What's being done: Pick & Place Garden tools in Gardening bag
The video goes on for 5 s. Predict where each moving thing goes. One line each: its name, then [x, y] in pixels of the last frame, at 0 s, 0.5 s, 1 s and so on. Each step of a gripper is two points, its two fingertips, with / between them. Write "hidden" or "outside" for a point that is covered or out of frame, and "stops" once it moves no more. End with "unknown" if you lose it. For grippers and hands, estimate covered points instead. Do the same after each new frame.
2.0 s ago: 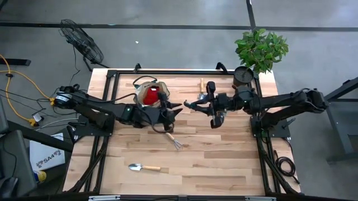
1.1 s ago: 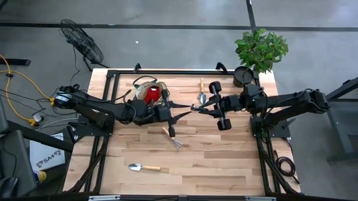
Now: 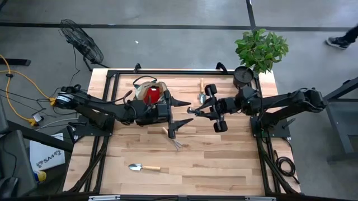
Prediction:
green-handled garden snips: [191, 111] [191, 111] [191, 109] [190, 107] [189, 107] [189, 107] [188, 108] [187, 108] [188, 101] [186, 91] [181, 82]
robot's left gripper: [191, 104]/[193, 118] [192, 109]/[192, 113] [190, 105]/[191, 109] [188, 102]/[189, 106] [187, 102]/[188, 106] [187, 102]/[188, 106] [186, 103]/[187, 106] [186, 102]/[188, 108] [182, 96]/[187, 108] [161, 89]/[168, 99] [147, 89]/[155, 97]
robot's right gripper: [197, 114]/[197, 111] [197, 114]/[196, 111] [194, 112]/[193, 104] [198, 109]/[197, 100] [193, 111]/[193, 101] [189, 112]/[188, 102] [189, 109]/[189, 106] [189, 110]/[189, 107] [189, 103]/[189, 100] [187, 89]/[188, 87] [181, 77]/[182, 76]

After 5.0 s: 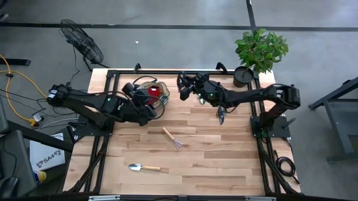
green-handled garden snips: [181, 82] [179, 81] [176, 80] [175, 79] [174, 79] [173, 79] [172, 80] [170, 82] [169, 83] stops
robot's left gripper: [147, 89]/[155, 97] [132, 92]/[141, 100] [135, 108]/[140, 117] [134, 108]/[136, 116] [131, 103]/[135, 111] [134, 109]/[136, 117] [136, 116]/[136, 125] stops
robot's right gripper: [181, 77]/[182, 76] [179, 73]/[181, 72] [177, 74]/[178, 73] [177, 72]/[178, 71] [177, 72]/[178, 71] [175, 74]/[176, 73] [174, 74]/[175, 73] [173, 76]/[174, 75] [169, 76]/[170, 75] [169, 76]/[171, 75] [169, 80]/[171, 79]

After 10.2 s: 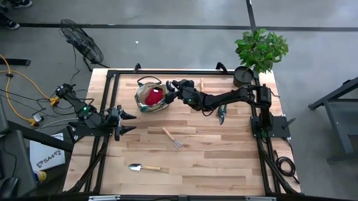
robot's right gripper: [167, 85]/[171, 83] [167, 86]/[173, 83] [170, 83]/[172, 81] [170, 82]/[170, 82] [168, 85]/[168, 85] [169, 84]/[169, 84] [200, 89]/[200, 89] [222, 98]/[224, 97] [226, 104]/[232, 102] [224, 105]/[230, 104] [225, 107]/[230, 106]

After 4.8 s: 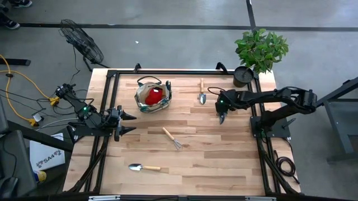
green-handled pruning shears: [222, 111] [224, 112] [224, 113] [215, 111] [203, 108] [194, 108] [191, 108] [190, 106] stops
robot's left gripper: [136, 119]/[136, 128] [136, 119]/[136, 128] [136, 119]/[136, 128] [136, 119]/[136, 128] [136, 118]/[136, 126] [135, 110]/[135, 118] [137, 113]/[137, 123] [152, 110]/[152, 120] [176, 108]/[175, 119] [187, 103]/[187, 113] [187, 101]/[188, 111]
robot's right gripper: [225, 106]/[230, 105] [225, 108]/[229, 107] [224, 108]/[225, 107] [211, 106]/[212, 106] [200, 105]/[201, 104] [191, 106]/[192, 105] [189, 106]/[190, 105] [187, 104]/[188, 102] stops

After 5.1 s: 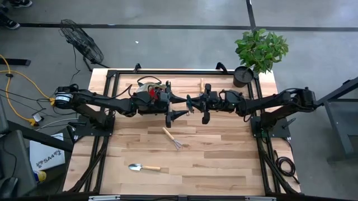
green-handled pruning shears: [189, 105] [188, 104] [187, 103] [187, 104] [187, 105] [181, 102] [162, 96] [145, 94] [129, 88] [126, 84] [133, 80]
robot's left gripper: [187, 101]/[188, 111] [187, 101]/[188, 111] [188, 103]/[189, 112] [189, 106]/[189, 108] [189, 108]/[189, 109] [184, 104]/[185, 106] [166, 98]/[166, 99] [151, 97]/[152, 98] [133, 82]/[135, 83] [126, 78]/[127, 78] [138, 79]/[139, 80]
robot's right gripper: [188, 102]/[188, 101] [187, 101]/[187, 99] [186, 100]/[186, 99] [186, 100]/[186, 99] [186, 102]/[186, 100] [185, 106]/[187, 99] [185, 107]/[187, 100] stops

